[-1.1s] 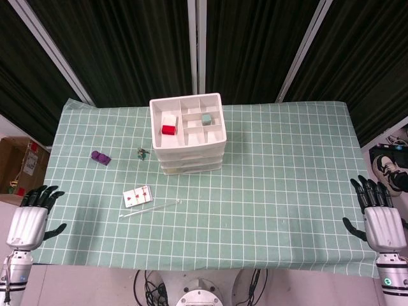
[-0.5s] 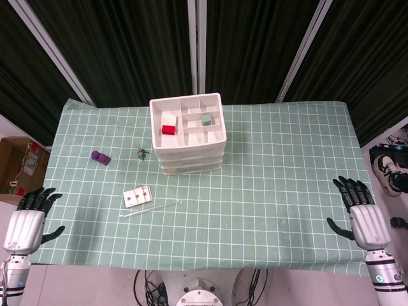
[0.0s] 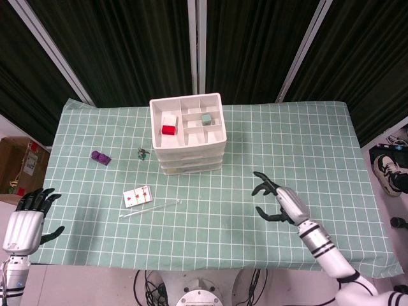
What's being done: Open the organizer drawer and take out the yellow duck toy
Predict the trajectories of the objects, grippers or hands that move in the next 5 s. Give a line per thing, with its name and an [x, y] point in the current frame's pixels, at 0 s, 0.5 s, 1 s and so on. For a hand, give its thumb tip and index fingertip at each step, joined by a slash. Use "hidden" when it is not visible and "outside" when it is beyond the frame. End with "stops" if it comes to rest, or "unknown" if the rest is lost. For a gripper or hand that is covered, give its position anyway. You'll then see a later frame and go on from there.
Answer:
yellow duck toy: hidden hidden hidden hidden hidden [208, 152] [208, 152] [209, 153] [210, 161] [212, 171] [212, 173]
clear plastic drawer: [189, 140] [189, 140] [189, 140] [188, 141] [187, 144] [188, 149] [188, 150] [188, 152] [188, 162] [191, 173] [191, 175]
right robot hand: [256, 207]/[254, 173] [207, 197]/[200, 161] [194, 192]/[184, 158] [190, 188]/[179, 157] [194, 196]/[180, 163] [202, 213]/[184, 173] [210, 207]/[191, 164] [212, 194]/[195, 156] [214, 200]/[195, 174] [219, 212]/[201, 179] [217, 202]/[202, 174]

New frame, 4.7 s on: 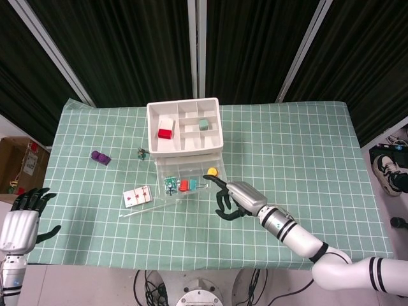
yellow duck toy: [212, 172] [212, 173] hidden hidden hidden hidden [201, 180] [204, 204] [205, 228] stops
right robot hand: [220, 215]/[203, 177] [215, 193]/[202, 172] [208, 182]/[196, 165] [208, 179]/[197, 163] [210, 178]/[200, 164] [207, 177]/[197, 163] [205, 184]/[192, 163] [207, 209]/[193, 190] [208, 232]/[194, 218] [221, 224]/[198, 201] [310, 212]/[307, 176]

